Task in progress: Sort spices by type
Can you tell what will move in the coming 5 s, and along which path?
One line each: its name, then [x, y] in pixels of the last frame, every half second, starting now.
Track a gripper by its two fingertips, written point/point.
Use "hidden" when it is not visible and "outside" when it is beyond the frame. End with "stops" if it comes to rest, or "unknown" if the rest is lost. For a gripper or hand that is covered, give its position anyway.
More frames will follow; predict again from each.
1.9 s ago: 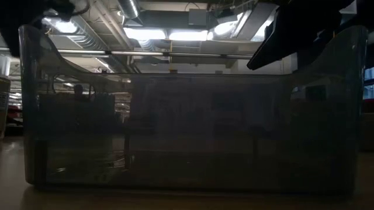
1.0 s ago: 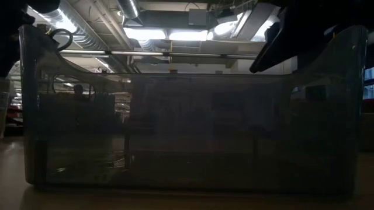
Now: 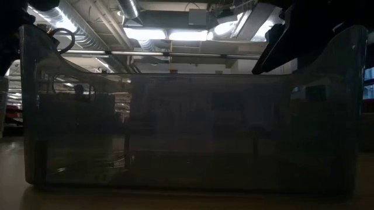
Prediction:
small spice jar with gold lid: [0, 107] [6, 106] [13, 106] [34, 80] [110, 38] [140, 39] [135, 84] [142, 94] stops
left gripper: [0, 78]/[2, 80] [0, 79]/[11, 79] [1, 81]/[18, 80] [22, 49]/[41, 51] outside outside [120, 41]/[138, 45] [125, 38]/[147, 37] [121, 17]/[151, 0] outside outside
right gripper: [252, 72]/[263, 72] [252, 72]/[263, 72] [251, 71]/[255, 73] [260, 77]/[271, 78] [264, 68]/[281, 68] [267, 63]/[287, 62] [268, 64]/[289, 61] [267, 63]/[289, 61] [264, 60]/[287, 59] [254, 42]/[274, 44] [244, 32]/[263, 34]

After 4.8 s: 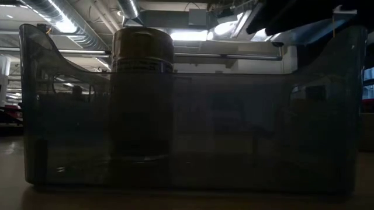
right gripper: [247, 32]/[267, 34] [238, 33]/[256, 33] [231, 33]/[247, 33] stops

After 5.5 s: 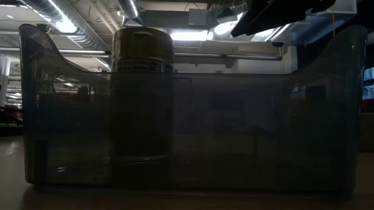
right gripper: [232, 36]/[247, 35] [234, 38]/[249, 37] [235, 40]/[251, 39] [238, 46]/[256, 44] [239, 49]/[257, 47] stops

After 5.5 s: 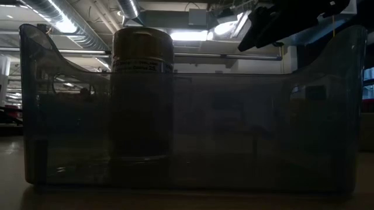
large seasoning jar with black label: hidden hidden hidden [169, 0] [169, 3] [137, 24] [117, 41] [117, 50] [123, 70] [126, 87] [126, 87]
right gripper: [239, 50]/[257, 47] [259, 41]/[284, 36] [284, 35]/[315, 27] [303, 29]/[333, 20] [303, 27]/[333, 17] [302, 27]/[332, 17] [302, 26]/[332, 17] [302, 26]/[332, 17] [302, 26]/[332, 17] [301, 26]/[332, 17] [299, 25]/[328, 17]

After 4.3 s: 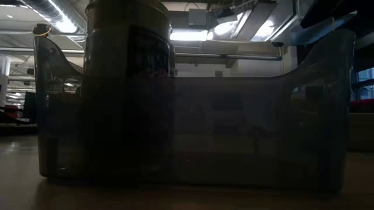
right gripper: [302, 26]/[332, 17] [301, 26]/[331, 17] [296, 24]/[323, 17] [293, 23]/[320, 17] [293, 23]/[320, 17] [293, 23]/[320, 17] [293, 23]/[319, 17] [293, 23]/[318, 17] [291, 22]/[315, 16] stops

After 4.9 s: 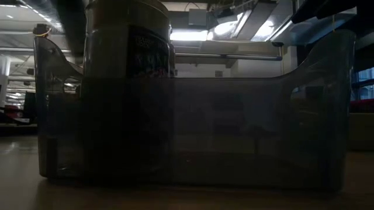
left gripper: [77, 63]/[102, 61] [114, 58]/[134, 58] [127, 66]/[147, 66] [130, 80]/[151, 80] [135, 97]/[154, 97] [138, 108]/[156, 108] [140, 97]/[155, 97] [136, 66]/[152, 66] [129, 35]/[146, 35] outside outside
right gripper: [292, 22]/[317, 17] [285, 15]/[304, 19] [279, 24]/[288, 31] [271, 38]/[275, 46] [269, 39]/[276, 47] [268, 40]/[277, 49] [269, 41]/[279, 49] [268, 41]/[278, 48] [278, 33]/[285, 38] [316, 2]/[322, 9] outside

